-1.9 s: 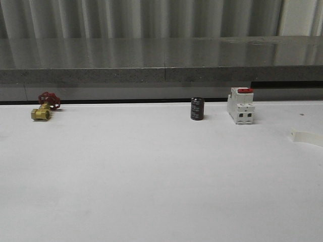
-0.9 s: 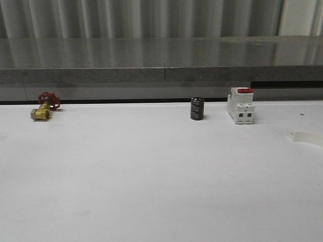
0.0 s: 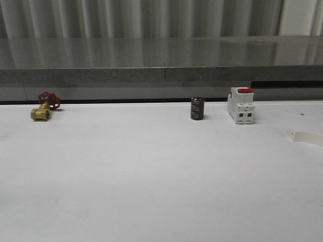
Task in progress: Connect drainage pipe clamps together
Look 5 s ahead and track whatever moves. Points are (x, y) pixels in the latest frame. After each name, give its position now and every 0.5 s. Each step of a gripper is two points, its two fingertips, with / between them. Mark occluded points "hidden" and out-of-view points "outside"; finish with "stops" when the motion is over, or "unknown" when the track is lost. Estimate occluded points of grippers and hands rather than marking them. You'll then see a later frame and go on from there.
white half-ring pipe clamp: hidden hidden hidden hidden hidden (60, 115) (90, 143) (102, 155) stops
robot's left gripper: outside outside outside outside outside (50, 122)/(59, 121) (82, 156)/(91, 154) (77, 146)/(98, 142) (38, 55)/(40, 55) outside outside

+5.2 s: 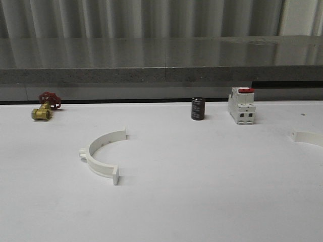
white half-ring pipe clamp: (319, 144) (319, 144) (319, 144) (319, 144) (319, 144) (320, 140) (273, 130) (206, 132) (173, 144) (153, 151) (141, 155)
robot's right gripper: outside outside outside outside outside outside (297, 122)/(311, 124) (219, 129)/(232, 131) (169, 144)/(180, 145) (157, 151)/(168, 152) (148, 145)/(172, 147)

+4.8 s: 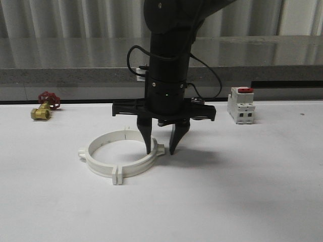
robot's right gripper: (150, 150)/(170, 151) (160, 127)/(178, 126) (257, 89)/(257, 89) outside outside outside outside outside stops

